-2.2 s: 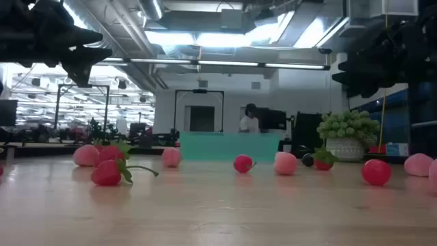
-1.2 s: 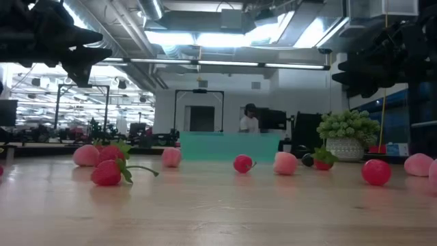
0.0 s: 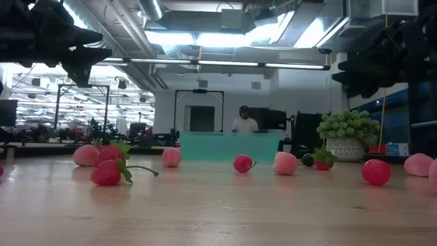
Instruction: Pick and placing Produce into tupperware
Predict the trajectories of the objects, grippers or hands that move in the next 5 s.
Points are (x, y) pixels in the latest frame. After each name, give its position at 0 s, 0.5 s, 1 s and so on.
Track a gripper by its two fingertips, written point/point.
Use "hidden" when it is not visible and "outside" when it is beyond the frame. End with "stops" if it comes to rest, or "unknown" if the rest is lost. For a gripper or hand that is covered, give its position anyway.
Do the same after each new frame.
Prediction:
robot's left gripper: (112, 54)/(103, 40) (112, 54)/(103, 41) (113, 55)/(105, 42) (116, 59)/(110, 47) (119, 48)/(116, 36) (115, 16)/outside (134, 22)/(129, 5) (146, 42)/(145, 28) stops
robot's right gripper: (338, 67)/(332, 77) (338, 64)/(332, 75) (360, 25)/(342, 43) (374, 8)/(351, 27) outside/(350, 6) (327, 21)/(314, 43) (335, 44)/(334, 67) (364, 59)/(373, 86) (385, 101)/(406, 109) (396, 114)/(412, 118) (398, 125)/(428, 125)

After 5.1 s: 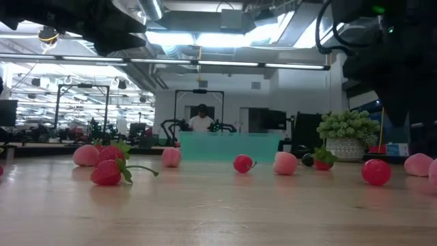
pink toy peach: (420, 165) (420, 165) (420, 165) (420, 165) (420, 165) (418, 165) (416, 165) (390, 145) (356, 91) (335, 30) (309, 5)
robot's right gripper: (400, 130)/(433, 128) (402, 142)/outside (404, 151)/outside (413, 166)/outside (405, 179)/outside (404, 179)/outside (409, 178)/(428, 177) (386, 161)/(397, 162) (350, 97)/(354, 103) (332, 24)/(324, 33) (312, 12)/(304, 20)

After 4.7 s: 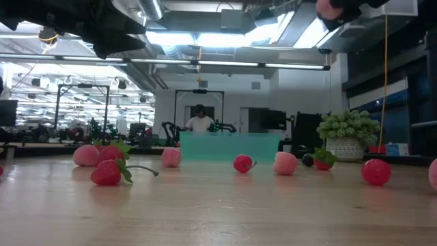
pink toy peach: (330, 8) (294, 3) (272, 1) (255, 45) (238, 88) (232, 108) hidden hidden hidden hidden hidden
robot's right gripper: (331, 5)/(320, 15) outside/(282, 6) outside/(263, 9) (246, 50)/(248, 55) (229, 94)/(232, 97) (228, 126)/(233, 128) (240, 151)/(245, 152) (240, 152)/(246, 153) (237, 151)/(248, 153) (235, 133)/(248, 135) (238, 106)/(248, 108)

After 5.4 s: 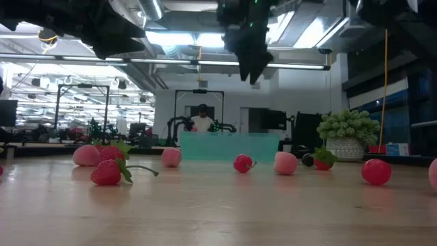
robot's left gripper: (145, 48)/(145, 36) (145, 49)/(145, 37) (144, 53)/(144, 40) (143, 55)/(143, 43) (141, 59)/(142, 48) stops
robot's right gripper: (244, 80)/(253, 83) (249, 33)/(253, 41) (312, 37)/(310, 46) (332, 28)/(325, 47) (323, 35)/(317, 55) (314, 28)/(311, 51) (311, 42)/(309, 62) (308, 62)/(307, 79) (320, 107)/(332, 108) (308, 129)/(322, 128) (302, 151)/(316, 149)

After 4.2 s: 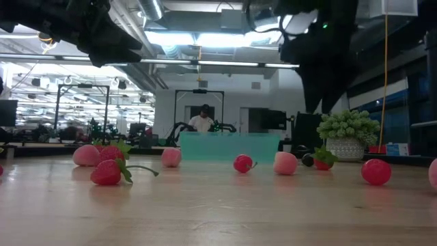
small dark berry: (308, 160) (308, 160) (307, 160) (299, 153) (279, 136) (258, 119) (238, 100) (228, 115) (232, 131) (240, 137) hidden
robot's right gripper: (309, 116)/(324, 116) (300, 138)/(313, 138) (299, 164)/(314, 163) (299, 167)/(311, 167) (300, 167)/(307, 166) (268, 141)/(274, 143) (233, 102)/(239, 105) (223, 119)/(229, 121) (228, 135)/(234, 136) (235, 139)/(241, 141) (239, 151)/(245, 152)

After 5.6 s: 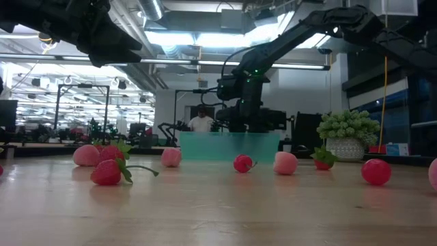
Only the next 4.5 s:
robot's right gripper: (238, 150)/(249, 152) (241, 118)/(251, 120) (244, 78)/(249, 81) (271, 40)/(275, 43) (299, 61)/(303, 66) (307, 106)/(308, 110) (310, 108)/(309, 113) (325, 136)/(314, 136) (320, 153)/(305, 147) (324, 164)/(306, 154)

